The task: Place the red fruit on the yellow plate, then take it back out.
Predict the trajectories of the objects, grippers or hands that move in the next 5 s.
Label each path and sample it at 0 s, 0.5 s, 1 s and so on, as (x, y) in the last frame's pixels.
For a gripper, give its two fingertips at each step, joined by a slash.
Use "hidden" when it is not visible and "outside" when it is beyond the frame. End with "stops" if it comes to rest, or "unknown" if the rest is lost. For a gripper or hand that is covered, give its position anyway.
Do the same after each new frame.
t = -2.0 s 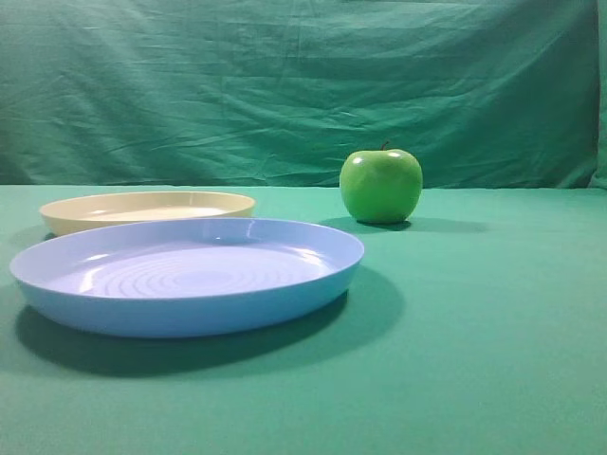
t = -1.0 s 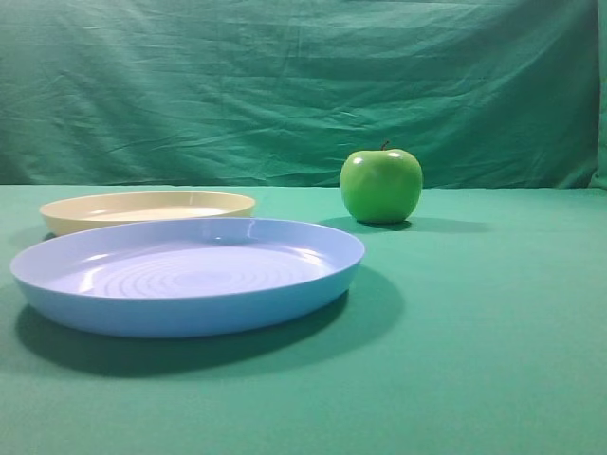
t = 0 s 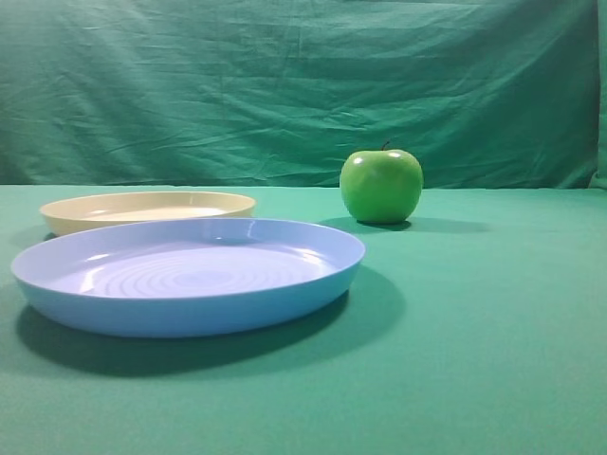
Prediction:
red and yellow fruit: hidden hidden hidden hidden hidden hidden hidden hidden hidden (517, 82) (323, 35)
black robot gripper: outside outside outside outside outside outside (601, 260)/(605, 260) (595, 275)/(605, 272) (586, 228)/(605, 225) (474, 105)/(537, 102) (285, 40)/(343, 40)

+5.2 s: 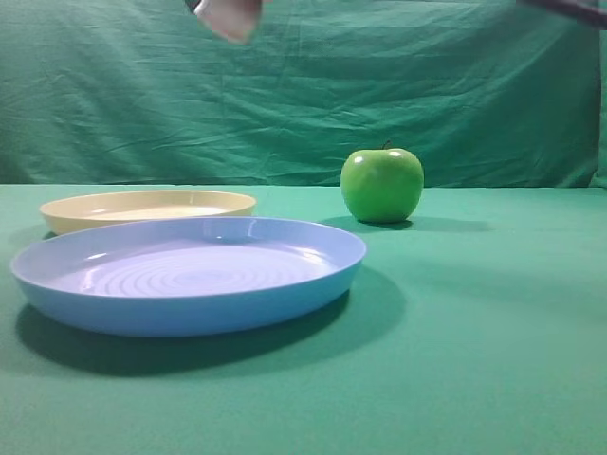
red and yellow fruit: (230, 12) (184, 134) (170, 169) (160, 193) stops
black robot gripper: (193, 9)/(250, 9) (149, 132)/(206, 126) (134, 138)/(208, 137) (122, 143)/(210, 145) outside outside outside outside outside outside outside

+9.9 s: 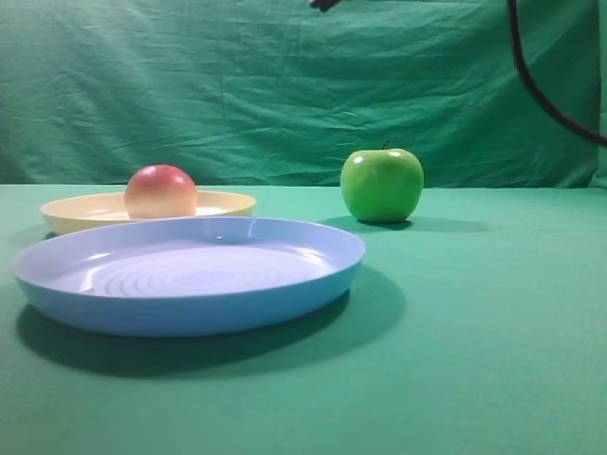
red and yellow fruit: (160, 193) (160, 193) (160, 193) (160, 193) (161, 193) (164, 193) hidden hidden hidden (605, 10) (589, 133)
black robot gripper: (313, 5)/(323, 10) (226, 53)/(238, 57) (146, 105)/(194, 106) (114, 153)/(200, 148) (121, 191)/(196, 182) (141, 216)/(190, 204) outside outside outside outside (589, 184)/(605, 171)

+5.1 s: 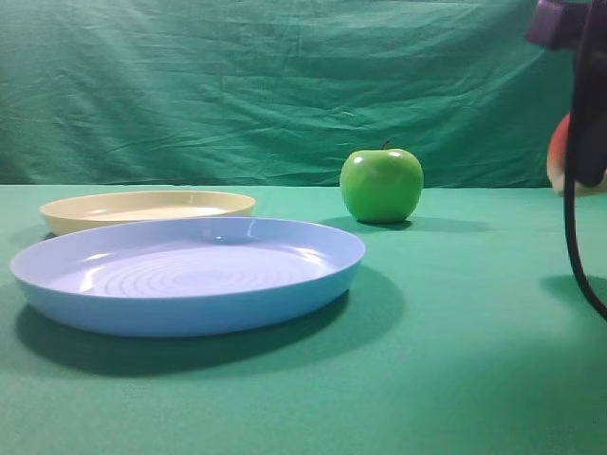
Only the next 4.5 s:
red and yellow fruit: (586, 153) (586, 194) (586, 235) stops
black robot gripper: (589, 184)/(605, 171) (557, 196)/(605, 187) (525, 208)/(605, 204) outside outside outside outside outside outside outside

